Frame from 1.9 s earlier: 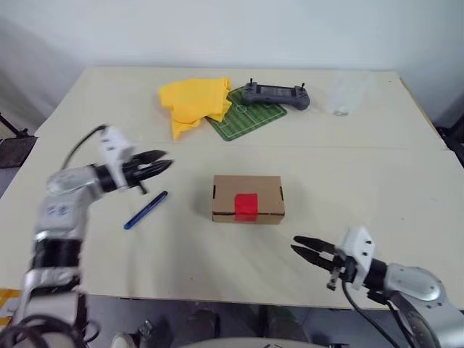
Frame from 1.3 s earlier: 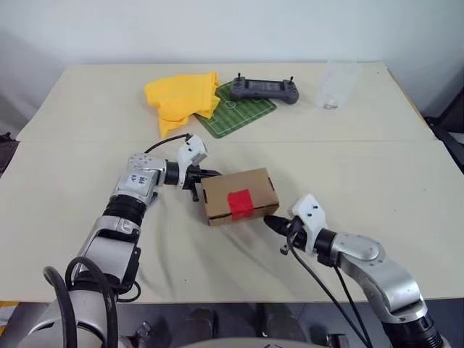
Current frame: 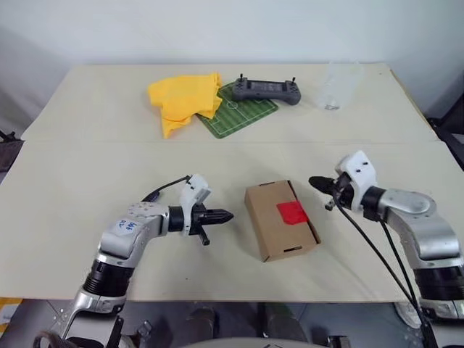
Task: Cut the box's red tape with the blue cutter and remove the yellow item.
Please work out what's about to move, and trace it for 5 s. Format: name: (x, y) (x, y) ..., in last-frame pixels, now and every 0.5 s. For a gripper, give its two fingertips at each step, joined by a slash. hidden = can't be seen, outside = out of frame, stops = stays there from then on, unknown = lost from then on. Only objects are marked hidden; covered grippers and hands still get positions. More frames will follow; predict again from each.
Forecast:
cardboard box with red tape: (281, 220) (280, 212) (277, 206) (273, 205) (276, 207) (280, 209) (273, 207) (270, 207) (268, 208) (272, 209) (281, 211)
blue cutter: (139, 210) (139, 210) (137, 211) (135, 212) (139, 212) (142, 212) (135, 215) (135, 216) (136, 219) (166, 233) (241, 265)
left gripper: (233, 214)/(233, 217) (255, 223)/(255, 226) (252, 217)/(252, 219) (201, 202)/(206, 212) (113, 202)/(130, 222) (77, 212)/(99, 232) (127, 205)/(144, 226) (130, 214)/(140, 227) (132, 221)/(135, 226) (161, 232)/(163, 239) (233, 259)/(231, 269)
right gripper: (309, 179)/(309, 182) (296, 188)/(296, 191) (288, 177)/(287, 181) (304, 169)/(298, 183) (323, 175)/(312, 216) (310, 187)/(302, 244) (314, 189)/(303, 242) (312, 191)/(300, 243) (310, 189)/(298, 242) (312, 202)/(301, 254) (318, 239)/(310, 284)

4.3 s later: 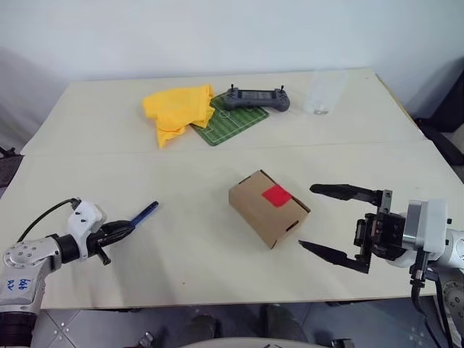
cardboard box with red tape: (269, 209) (277, 210) (278, 210) (277, 209) (276, 209) (276, 209) (276, 209) (278, 209) (282, 209) stops
blue cutter: (136, 220) (211, 252) (246, 269) (252, 273) (257, 271) (256, 268) (254, 266) (264, 259) (275, 254) (280, 250) (281, 249)
left gripper: (133, 222)/(136, 227) (204, 248)/(204, 257) (240, 265)/(239, 274) (246, 269)/(245, 277) (249, 268)/(248, 276) (249, 266)/(248, 274) (247, 264)/(246, 271) (258, 254)/(256, 263) (269, 248)/(266, 258) (277, 245)/(273, 254) (279, 244)/(276, 254)
right gripper: (310, 188)/(298, 241) (315, 225)/(306, 272) (303, 255)/(299, 278) (285, 271)/(285, 274) (273, 269)/(273, 273) (272, 267)/(272, 271) (275, 264)/(275, 270) (295, 248)/(292, 266) (298, 239)/(292, 259) (293, 240)/(287, 256) (286, 247)/(283, 257)

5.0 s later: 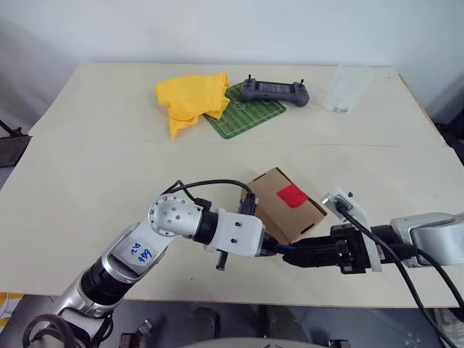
blue cutter: (281, 249) (281, 247) (296, 241) (366, 227) (353, 183) (328, 182) (319, 184) (312, 184) (311, 185) (316, 187) (318, 186)
left gripper: (279, 244)/(276, 254) (278, 240)/(275, 253) (270, 225)/(268, 250) (244, 203)/(243, 210) (261, 183)/(261, 186) (271, 187)/(271, 190) (273, 189)/(273, 192) stops
right gripper: (286, 247)/(283, 257) (288, 251)/(287, 258) (310, 250)/(309, 256) (377, 240)/(375, 245) (363, 197)/(360, 202) (336, 192)/(334, 196) (324, 192)/(322, 196) (315, 192)/(314, 195) (314, 193)/(312, 196) (320, 195)/(319, 198) (323, 194)/(320, 198)

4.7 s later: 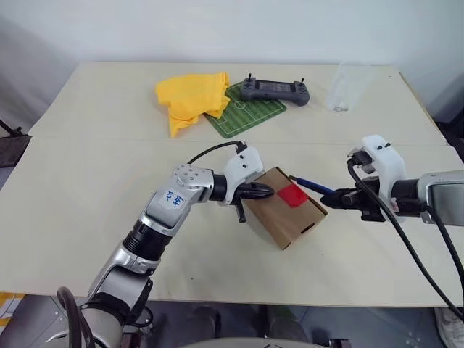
cardboard box with red tape: (284, 207) (284, 208) (283, 208) (283, 208) (283, 208) (284, 208) (284, 210) (283, 213) (282, 215) (279, 214) (273, 213)
blue cutter: (318, 189) (318, 184) (319, 179) (316, 178) (312, 188) (315, 194) (321, 200) (335, 219) (349, 230) (346, 188) (358, 198)
left gripper: (275, 190)/(275, 193) (275, 190)/(275, 193) (275, 191)/(275, 194) (276, 191)/(276, 194) (276, 191)/(276, 194) (276, 191)/(276, 194) (277, 191)/(277, 194) (280, 192)/(280, 195) (279, 193)/(279, 196) (262, 195)/(262, 198) (238, 206)/(238, 208)
right gripper: (322, 196)/(320, 200) (323, 192)/(321, 196) (324, 189)/(322, 193) (321, 189)/(319, 193) (318, 199)/(316, 203) (322, 205)/(320, 210) (329, 211)/(327, 216) (344, 231)/(341, 237) (363, 243)/(360, 250) (360, 198)/(356, 206) (378, 197)/(369, 209)

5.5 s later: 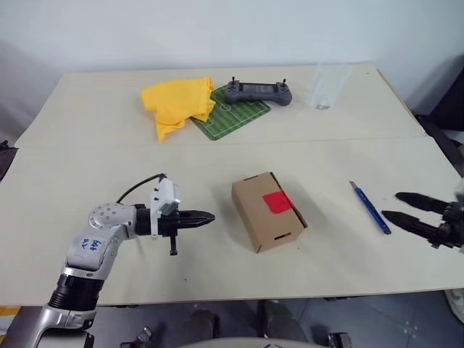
cardboard box with red tape: (268, 212) (270, 212) (259, 213) (253, 215) (253, 215) (249, 215) (249, 215) (249, 215) (254, 215) (258, 217) (259, 217)
left gripper: (215, 216)/(215, 219) (237, 223)/(237, 226) (234, 213)/(234, 216) (226, 212)/(226, 215) (234, 199)/(234, 202) (252, 207)/(252, 210) (253, 204)/(253, 207) (254, 207)/(254, 210) (257, 210)/(257, 213) stops
right gripper: (396, 195)/(381, 212) (305, 200)/(305, 204) (287, 220)/(287, 224) (282, 229)/(279, 235) (294, 205)/(278, 219) (292, 203)/(273, 212) (295, 207)/(275, 216) (291, 205)/(272, 214) (301, 204)/(280, 217) (315, 212)/(293, 224) (317, 212)/(295, 223)

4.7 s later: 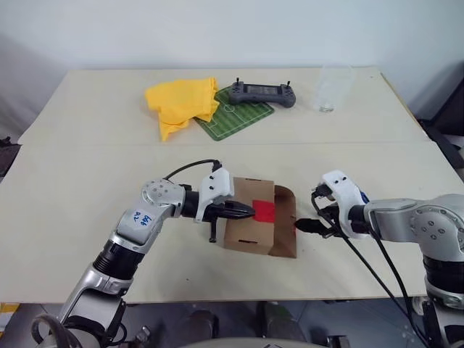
cardboard box with red tape: (259, 217) (260, 217) (257, 216) (255, 216) (255, 216) (257, 216) (286, 204) (310, 195) (321, 191) (317, 188) (305, 185)
blue cutter: (373, 211) (374, 212) (370, 210) (366, 207) (365, 207) (368, 208) (375, 212) (381, 216) (386, 218) (383, 216) (374, 212)
left gripper: (255, 211)/(255, 214) (256, 211)/(256, 214) (254, 213)/(254, 216) (252, 216)/(252, 219) (252, 217)/(252, 220) (254, 216)/(254, 219) (271, 209)/(271, 212) (283, 207)/(283, 210) (285, 210)/(285, 213) (278, 207)/(278, 210) (263, 200)/(263, 203)
right gripper: (316, 212)/(294, 224) (318, 211)/(296, 223) (302, 212)/(289, 220) (287, 214)/(282, 218) (275, 219)/(274, 221) (273, 222)/(273, 225) (304, 209)/(303, 212) (327, 196)/(326, 199) (332, 189)/(331, 192) (327, 181)/(326, 184) (314, 173)/(313, 176)

